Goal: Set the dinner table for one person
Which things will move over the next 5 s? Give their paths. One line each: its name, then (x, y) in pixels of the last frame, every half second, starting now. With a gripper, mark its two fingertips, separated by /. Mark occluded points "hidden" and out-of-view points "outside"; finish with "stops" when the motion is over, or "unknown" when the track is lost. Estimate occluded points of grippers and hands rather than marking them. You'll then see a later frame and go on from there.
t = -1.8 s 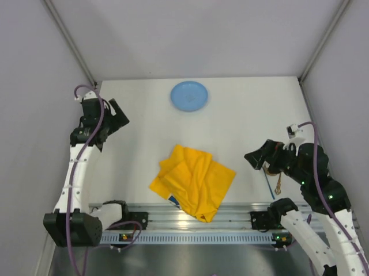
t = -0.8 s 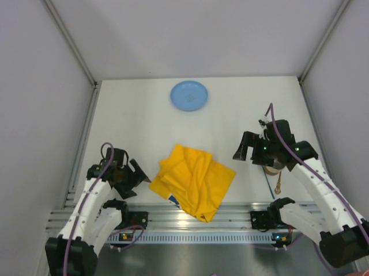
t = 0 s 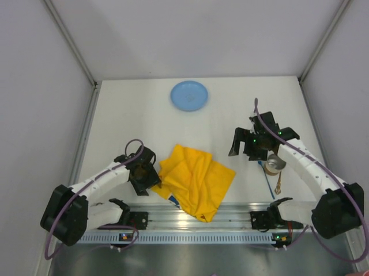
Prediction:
yellow cloth placemat: (193, 181) (195, 181) (193, 181) (190, 145) (185, 136) (184, 151) (183, 157) (183, 157) (183, 157) (184, 155) (186, 152)
blue plate: (189, 96) (189, 96) (189, 96) (190, 95) (202, 93) stops
robot's left gripper: (148, 194)/(160, 188) (162, 184)/(162, 184) (162, 183)/(162, 183) (150, 154)/(150, 154) (135, 154)/(135, 154) (126, 179)/(134, 171) (121, 164)/(135, 150) (130, 165)/(144, 154) (133, 164)/(145, 155) (135, 164)/(143, 159) (136, 160)/(144, 156)
robot's right gripper: (230, 154)/(248, 159) (224, 167)/(242, 169) (220, 179)/(222, 179) (218, 145)/(218, 145) (243, 147)/(243, 147) (231, 174)/(237, 176) (224, 145)/(245, 148) (218, 120)/(235, 124) (212, 133)/(216, 134) (230, 130)/(230, 130) (232, 120)/(238, 122)

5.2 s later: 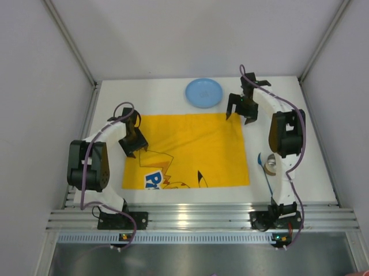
blue plate: (204, 93) (204, 93) (204, 93) (203, 93) (202, 94) (199, 112) (190, 160) (187, 156) stops
metal cup: (274, 164) (274, 164) (274, 164) (274, 164) (274, 164) (274, 164) (274, 164) (274, 164) (276, 150) (268, 127) (234, 122)
robot's left gripper: (135, 157)/(145, 151) (140, 134)/(154, 124) (182, 105)/(193, 96) (192, 102)/(195, 99) (190, 102)/(190, 102) (180, 117)/(180, 117) (169, 166)/(169, 166) (168, 159)/(168, 159) (158, 159)/(174, 153) (157, 156)/(173, 150) (152, 154)/(168, 148)
robot's right gripper: (227, 120)/(244, 124) (229, 137)/(237, 139) (234, 154)/(234, 154) (241, 158)/(241, 158) (237, 147)/(257, 150) (256, 146)/(278, 151) (260, 158)/(278, 162) (260, 161)/(274, 164) (266, 161)/(268, 161) (261, 125)/(263, 126) (224, 124)/(225, 124)

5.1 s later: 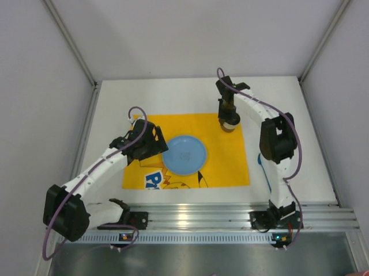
blue fork: (266, 175) (266, 175) (266, 175) (266, 175) (263, 173) (262, 163) (259, 145) (257, 147) hidden (176, 133) (154, 150)
robot's left gripper: (151, 154)/(167, 148) (144, 156)/(161, 150) (152, 158)/(168, 153) (159, 155)/(174, 151) (155, 155)/(171, 150) (159, 150)/(175, 147) (230, 142)/(247, 150) (242, 162)/(252, 169) (244, 164)/(244, 164) (169, 152)/(169, 152) (158, 166)/(158, 166)
robot's right gripper: (222, 124)/(224, 124) (210, 123)/(228, 125) (235, 104)/(256, 108) (256, 167)/(273, 173) (263, 171)/(265, 172) (264, 153)/(264, 153) (261, 141)/(261, 141) (258, 146)/(258, 146) (246, 141)/(264, 150) (247, 128)/(266, 136) (244, 133)/(263, 142)

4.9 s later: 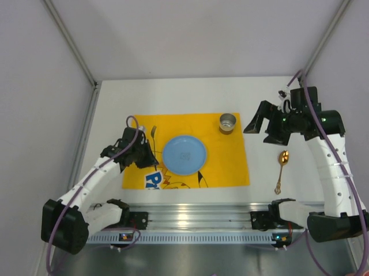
gold spoon: (281, 171) (281, 171) (281, 171) (281, 171) (279, 170) (285, 150) (237, 158) (227, 158) (225, 156) stops
robot's left gripper: (158, 163)/(158, 163) (154, 164)/(155, 163) (142, 160)/(151, 157) (143, 160)/(151, 158) (142, 160)/(150, 158) (141, 159)/(149, 156) (139, 156)/(147, 153) (136, 154)/(145, 151) (136, 153)/(145, 150) (137, 153)/(146, 151) (120, 140)/(140, 134)
robot's right gripper: (245, 131)/(264, 140) (244, 138)/(263, 147) (253, 145)/(274, 154) (274, 157)/(291, 167) (280, 171)/(280, 171) (285, 154)/(285, 154) (238, 155)/(238, 155) (227, 158)/(227, 158) (225, 154)/(226, 154) (223, 152)/(227, 153) (217, 159)/(237, 157)

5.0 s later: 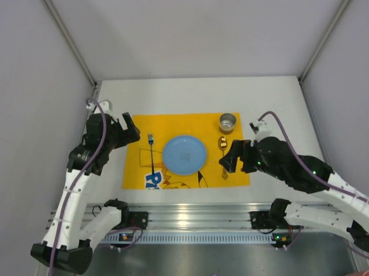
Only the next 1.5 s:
robot's left gripper: (118, 137)/(138, 131) (116, 142)/(134, 140) (114, 141)/(133, 138) (119, 137)/(137, 134)
robot's right gripper: (219, 160)/(239, 158) (232, 164)/(248, 160) (243, 160)/(257, 156) (235, 155)/(253, 150)

